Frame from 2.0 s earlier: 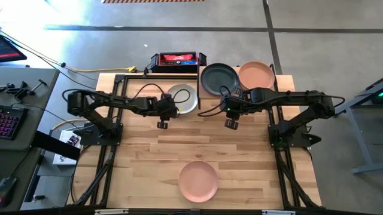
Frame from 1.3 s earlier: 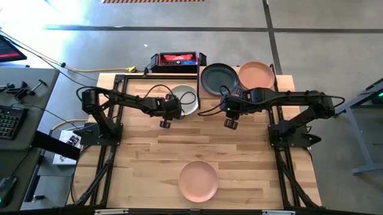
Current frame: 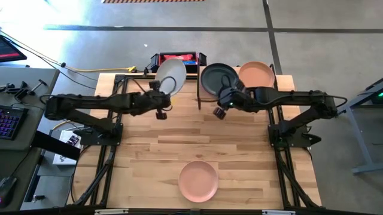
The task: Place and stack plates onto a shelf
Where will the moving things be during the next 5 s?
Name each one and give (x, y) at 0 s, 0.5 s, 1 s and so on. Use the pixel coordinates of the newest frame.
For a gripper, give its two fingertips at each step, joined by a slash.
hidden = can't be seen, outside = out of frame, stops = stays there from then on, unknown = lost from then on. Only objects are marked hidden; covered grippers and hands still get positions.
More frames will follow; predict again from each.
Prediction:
white plate: (171, 77) (183, 60) (204, 56) (216, 67) (220, 74) (220, 79) stops
robot's left gripper: (170, 96)/(170, 96) (181, 81)/(181, 81) (199, 74)/(199, 75) (209, 86)/(209, 86) (210, 92)/(210, 93) (211, 92)/(211, 92) (209, 88)/(209, 91) (209, 88)/(209, 91) (211, 88)/(211, 91) (209, 87)/(208, 92) (204, 86)/(203, 92)
robot's right gripper: (216, 98)/(219, 94) (222, 75)/(226, 72) (225, 73)/(229, 70) (226, 73)/(230, 70) (226, 74)/(230, 71) (225, 74)/(229, 72) (226, 76)/(230, 73) (225, 77)/(229, 74) (224, 79)/(227, 76) stops

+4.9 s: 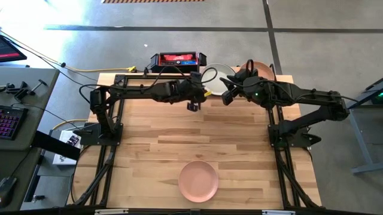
robot's left gripper: (205, 87)/(204, 93) (201, 82)/(201, 87) (200, 84)/(200, 89) (178, 95)/(179, 100) (162, 101)/(163, 107) (149, 107)/(150, 112) (146, 108)/(147, 113) (147, 109)/(149, 114) (150, 108)/(151, 113) stops
robot's right gripper: (223, 80)/(227, 77) (224, 81)/(227, 78) (220, 88)/(223, 85) (220, 127)/(223, 124) (213, 151)/(216, 148) (211, 166)/(214, 163) (211, 169)/(214, 166) (212, 170)/(214, 168) (212, 164)/(213, 164) (214, 148)/(214, 148) (212, 152)/(212, 152)

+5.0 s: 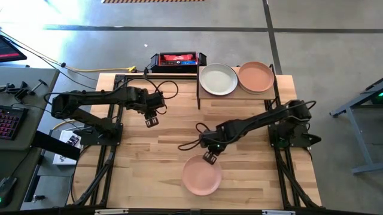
pink plate: (202, 175) (202, 175) (202, 175) (202, 175) (202, 176) (204, 156) (209, 124) (217, 80) (219, 74) (219, 76) (219, 78)
robot's right gripper: (212, 152)/(212, 152) (209, 154)/(211, 152) (209, 158)/(212, 154) (210, 162)/(213, 158) (213, 161)/(213, 161) (214, 150)/(214, 150) (223, 113)/(223, 113) (236, 75)/(236, 75) (234, 76)/(234, 76) (236, 77)/(236, 77) (236, 78)/(237, 78)

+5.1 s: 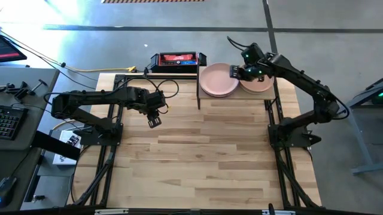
robot's left gripper: (155, 109)/(157, 114) (155, 109)/(157, 114) (152, 105)/(154, 109) (146, 109)/(148, 113) (140, 106)/(141, 110) (139, 105)/(140, 109) (149, 111)/(150, 115) (152, 114)/(153, 119) stops
robot's right gripper: (235, 78)/(238, 78) (231, 81)/(235, 82) (229, 92)/(233, 90) (215, 104)/(218, 99) (208, 125)/(208, 121) (218, 134)/(218, 129) (226, 135)/(225, 130) (227, 136)/(226, 132) (227, 136)/(226, 132) (233, 134)/(232, 130) (241, 130)/(239, 125)

